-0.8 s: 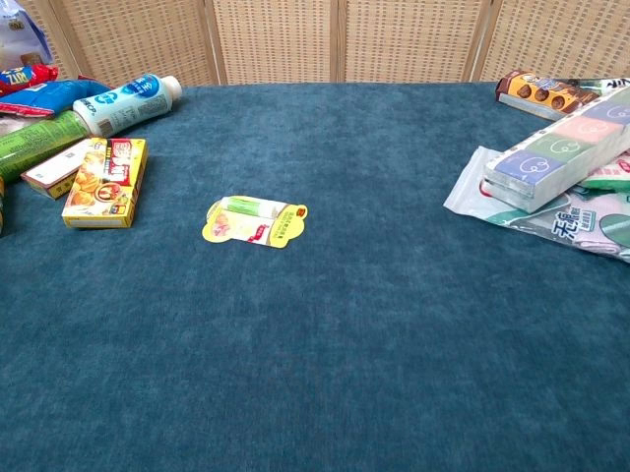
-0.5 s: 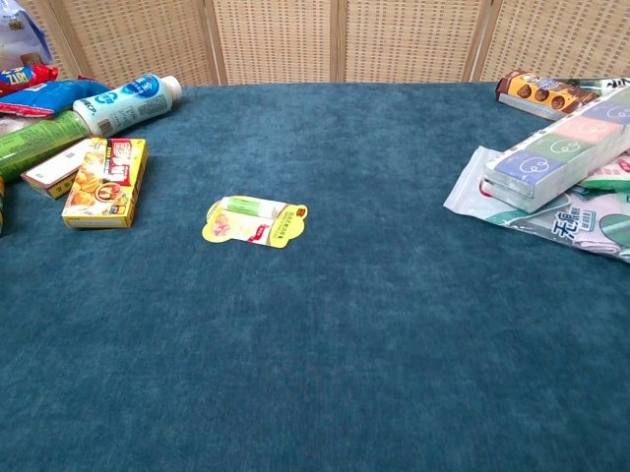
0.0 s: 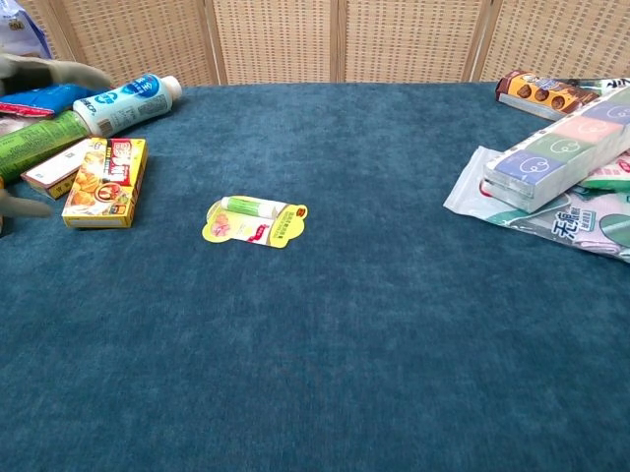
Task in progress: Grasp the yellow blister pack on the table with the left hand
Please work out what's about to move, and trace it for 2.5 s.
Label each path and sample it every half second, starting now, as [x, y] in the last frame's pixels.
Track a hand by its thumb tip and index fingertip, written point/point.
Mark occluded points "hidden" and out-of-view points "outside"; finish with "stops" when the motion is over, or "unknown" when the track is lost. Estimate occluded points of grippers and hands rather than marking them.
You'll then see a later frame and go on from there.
yellow lip balm blister pack: [255, 221] [255, 221] [255, 221] [255, 221] [244, 223] [238, 173]
left robot hand: [49, 211]/[111, 84] [174, 238]/[232, 142] [219, 250]/[272, 164] [238, 253]/[292, 173] [240, 252]/[270, 203] [235, 201]/[262, 159]

